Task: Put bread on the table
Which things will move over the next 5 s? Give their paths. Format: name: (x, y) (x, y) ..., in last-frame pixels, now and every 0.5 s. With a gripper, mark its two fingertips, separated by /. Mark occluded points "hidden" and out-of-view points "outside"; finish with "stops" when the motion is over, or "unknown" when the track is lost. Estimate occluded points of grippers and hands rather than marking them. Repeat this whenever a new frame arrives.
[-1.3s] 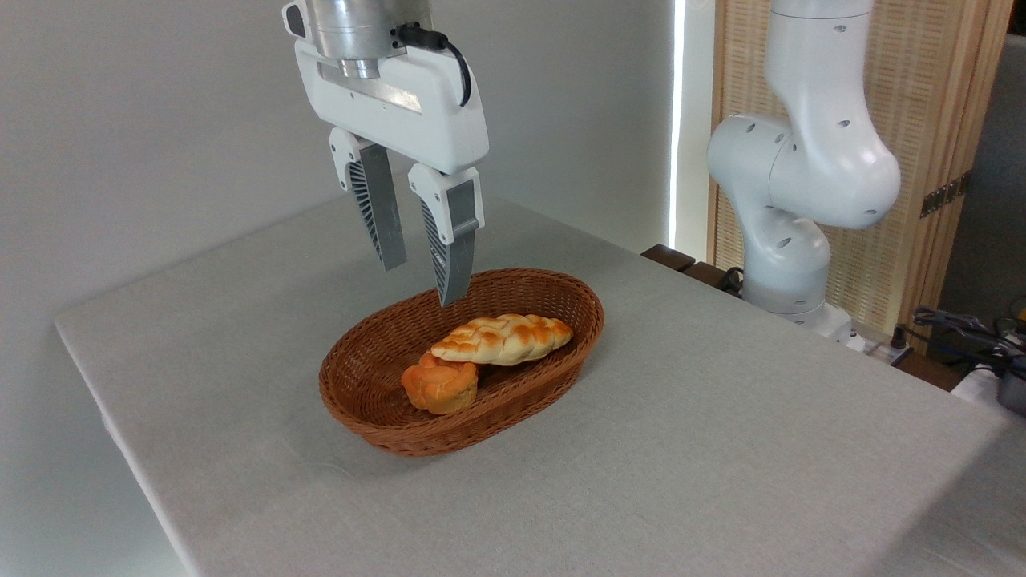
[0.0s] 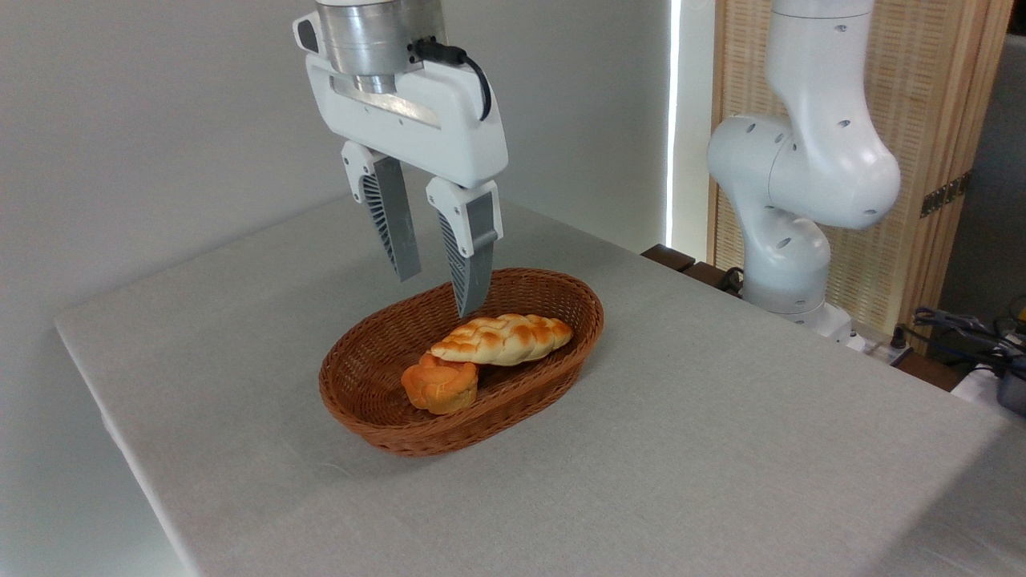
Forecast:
braided bread loaf: (502, 340) (502, 340) (502, 340) (502, 340) (502, 340) (502, 340) (502, 340) (502, 339) (502, 339) (495, 318) (480, 314)
robot gripper: (409, 277)/(471, 314) (455, 279)/(510, 315) (496, 296)/(536, 334) (505, 302)/(539, 342) (503, 310)/(534, 350) (496, 319)/(523, 359) (493, 325)/(517, 358) (493, 329)/(514, 356) (495, 332)/(513, 354) (488, 312)/(506, 331) (473, 306)/(492, 326)

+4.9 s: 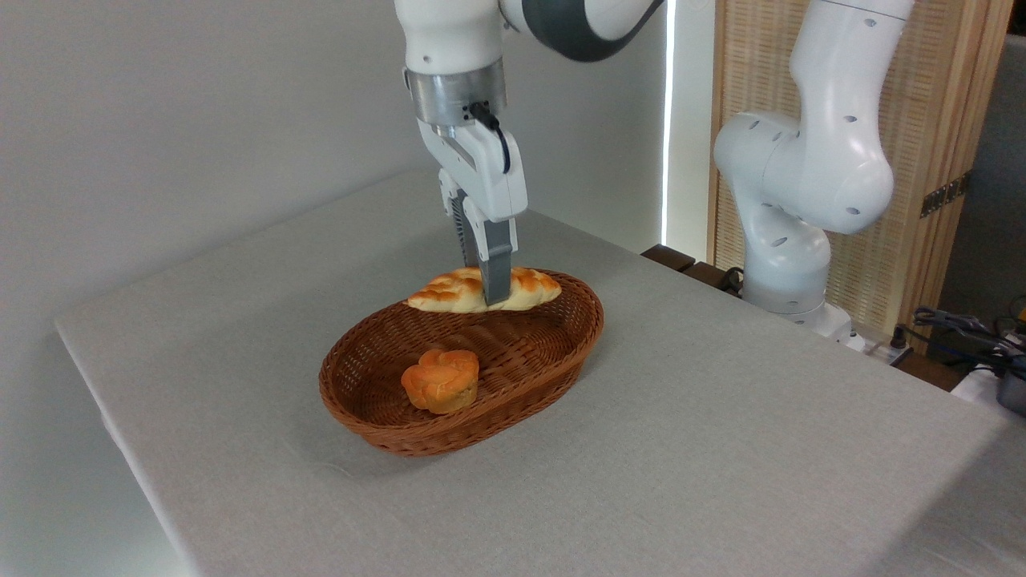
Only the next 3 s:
braided bread loaf: (486, 290) (456, 408) (430, 508) (415, 542) (428, 547) stops
robot gripper: (479, 284)/(497, 303) (447, 394)/(473, 419) (418, 492)/(450, 520) (399, 537)/(430, 566) (380, 486)/(432, 539) (375, 352)/(432, 396) (398, 255)/(455, 292)

